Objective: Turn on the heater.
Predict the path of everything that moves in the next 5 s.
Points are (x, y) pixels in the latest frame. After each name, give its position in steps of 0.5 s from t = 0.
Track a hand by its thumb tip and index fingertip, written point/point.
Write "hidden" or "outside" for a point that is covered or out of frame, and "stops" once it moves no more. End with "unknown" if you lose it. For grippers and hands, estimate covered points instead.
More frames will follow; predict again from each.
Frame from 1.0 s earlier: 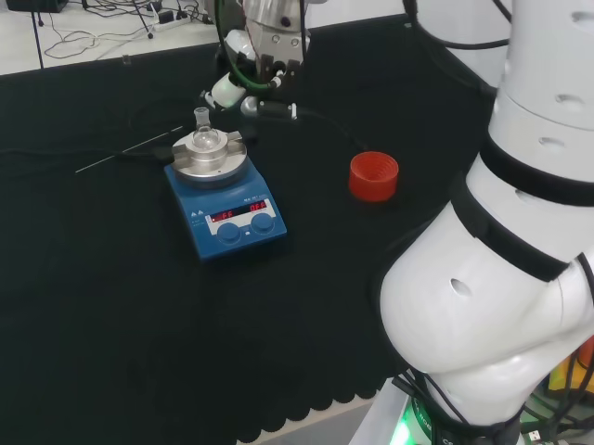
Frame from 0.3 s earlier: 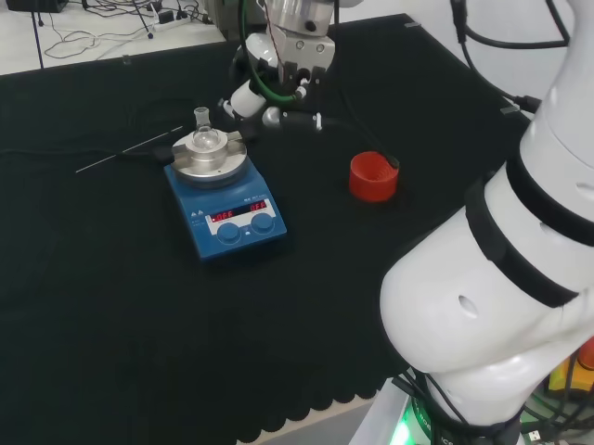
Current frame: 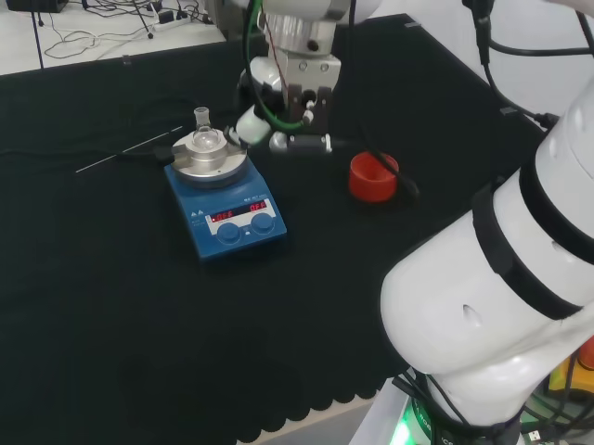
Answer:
white and black robot hand: (232, 139)/(240, 108) (245, 179)/(242, 146) (253, 209)/(241, 177) (251, 224)/(235, 197) (245, 237)/(227, 213) (244, 241)/(225, 217) (251, 241)/(231, 218) (255, 243)/(234, 221) (256, 246)/(234, 224) (250, 243)/(228, 222) (244, 241)/(222, 219)

